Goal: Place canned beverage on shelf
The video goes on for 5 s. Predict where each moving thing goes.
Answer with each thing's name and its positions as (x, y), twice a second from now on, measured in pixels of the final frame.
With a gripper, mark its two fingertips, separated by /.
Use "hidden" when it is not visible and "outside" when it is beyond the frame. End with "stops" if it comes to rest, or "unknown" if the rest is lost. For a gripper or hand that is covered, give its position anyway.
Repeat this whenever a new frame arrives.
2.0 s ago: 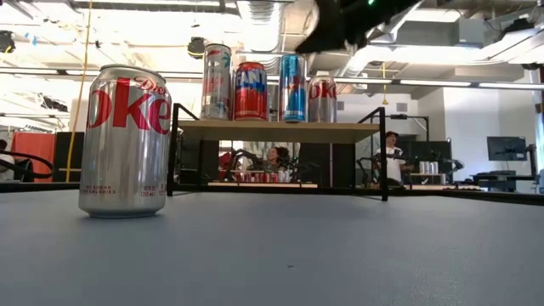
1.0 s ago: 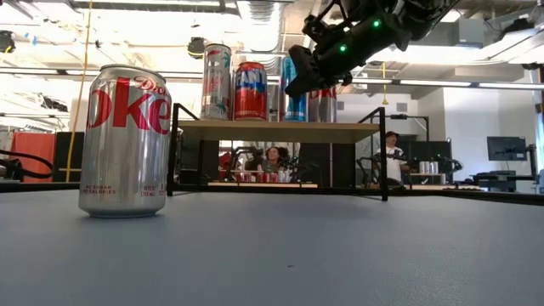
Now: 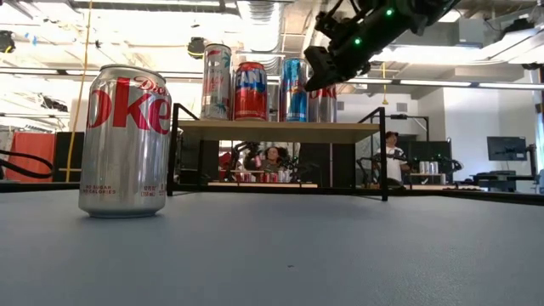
silver Diet Coke can: (125, 141) (125, 141) (125, 141) (125, 141) (125, 141) (124, 141) (123, 140) (157, 122) (236, 77) (310, 58) (333, 70)
robot's right gripper: (308, 88)/(308, 88) (307, 91)/(307, 91) (298, 41)/(299, 41) outside outside/(163, 23) (102, 41)/(155, 73) (101, 91)/(152, 111) (131, 93)/(166, 105) (209, 46)/(227, 56) (319, 37)/(328, 46) (323, 54)/(330, 62)

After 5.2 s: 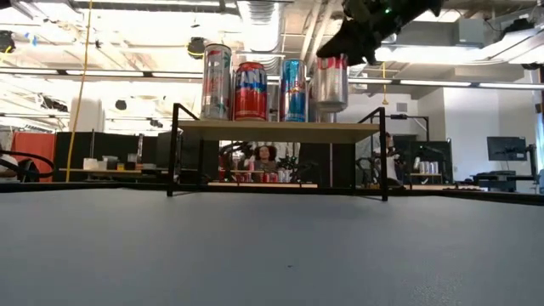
silver Diet Coke can: (332, 81) (329, 92) (330, 94) (330, 94) (333, 95) (334, 95) (335, 94) (334, 94) (331, 94) (328, 94) (325, 94)
robot's right gripper: (320, 58)/(326, 67) (320, 70)/(325, 79) (319, 76)/(325, 84) (322, 82)/(330, 92) (330, 89)/(339, 98) (336, 86)/(346, 95) (356, 88)/(365, 94) (350, 100)/(353, 101) (347, 100)/(350, 101) (347, 99)/(350, 100) (336, 88)/(338, 89)

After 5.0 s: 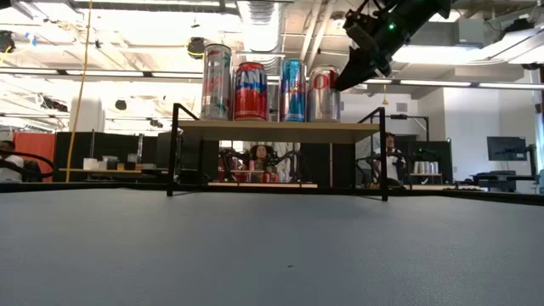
robot's right gripper: (336, 88)/(338, 89) (337, 89)/(340, 91) (316, 94)/(319, 96) (317, 101)/(320, 102) (320, 103)/(323, 103) (355, 78)/(358, 77) (352, 79)/(352, 79) (343, 101)/(343, 101) (327, 99)/(327, 99) (334, 99)/(334, 99) (328, 101)/(328, 101)

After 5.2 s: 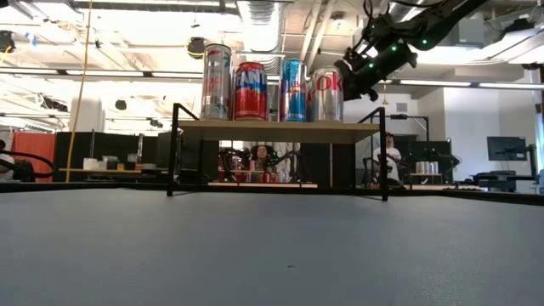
robot's left gripper: outside outside outside outside outside outside outside outside outside (42, 7)/outside outside
robot's right gripper: (328, 101)/(328, 101) (353, 86)/(353, 86) (341, 90)/(341, 90) (357, 75)/(357, 75) outside outside outside outside (451, 25)/(451, 25) (447, 47)/(447, 47) (428, 74)/(428, 74)

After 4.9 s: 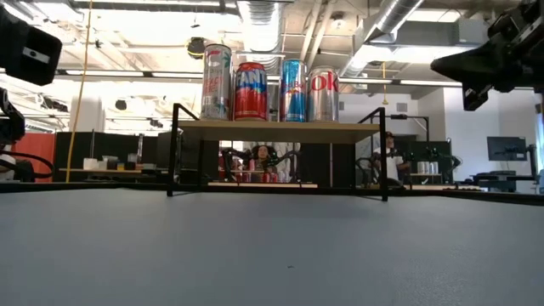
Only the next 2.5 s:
robot's left gripper: outside (21, 15)/outside stops
robot's right gripper: (432, 67)/(432, 67) (427, 77)/(427, 77) stops

